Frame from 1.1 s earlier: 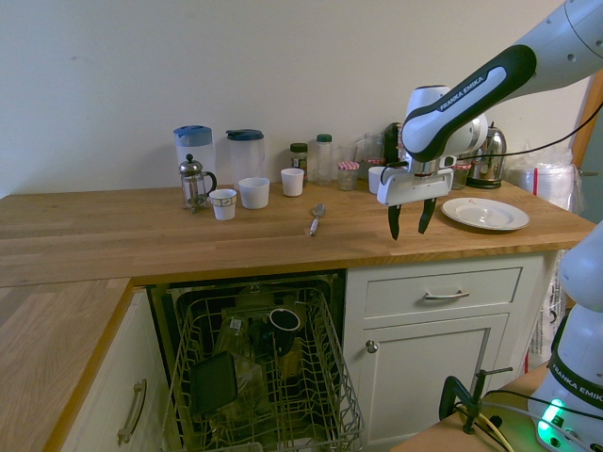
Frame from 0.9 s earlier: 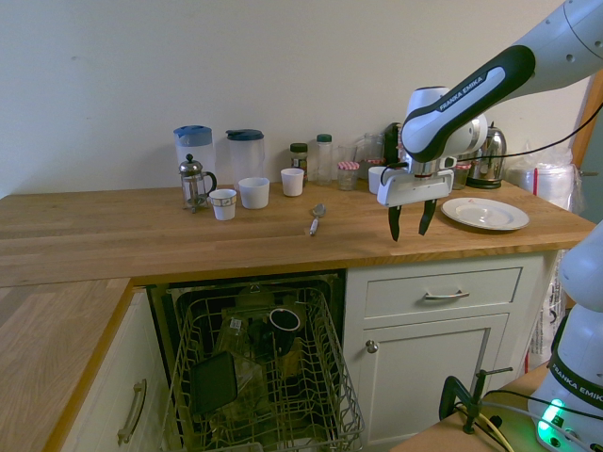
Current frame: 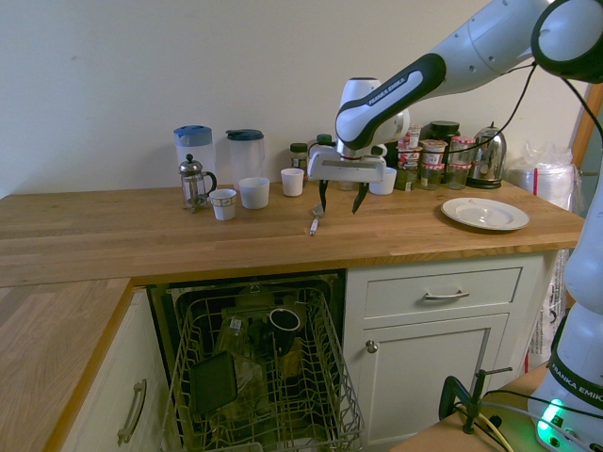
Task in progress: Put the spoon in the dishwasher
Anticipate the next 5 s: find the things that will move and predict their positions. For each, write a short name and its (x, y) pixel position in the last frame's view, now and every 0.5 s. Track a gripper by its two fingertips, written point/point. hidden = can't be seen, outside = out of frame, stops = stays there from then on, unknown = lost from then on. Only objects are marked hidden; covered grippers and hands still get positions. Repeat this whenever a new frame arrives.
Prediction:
spoon with white handle: (317, 218) (317, 218) (317, 218) (317, 218) (317, 218) (317, 218) (320, 213) (322, 218) (317, 242) (313, 261) (312, 301)
robot gripper with black fingers: (324, 211)/(354, 213) (311, 211)/(339, 213) (307, 216)/(334, 219) (306, 219)/(330, 220) (310, 219)/(326, 220) (316, 219)/(322, 220) (320, 211)/(322, 211) (320, 214)/(323, 214) (314, 238)/(318, 238) (309, 256)/(314, 256) (307, 293)/(312, 293)

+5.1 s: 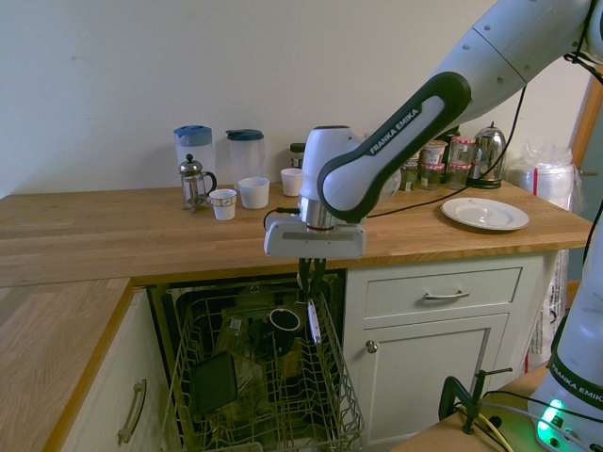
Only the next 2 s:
spoon with white handle: (312, 307) (315, 365) (308, 390) (299, 407) (294, 417)
robot gripper with black fingers: (306, 299)/(312, 299) (310, 353)/(316, 353) (305, 367)/(314, 366) (298, 371)/(312, 369) (294, 373)/(310, 371)

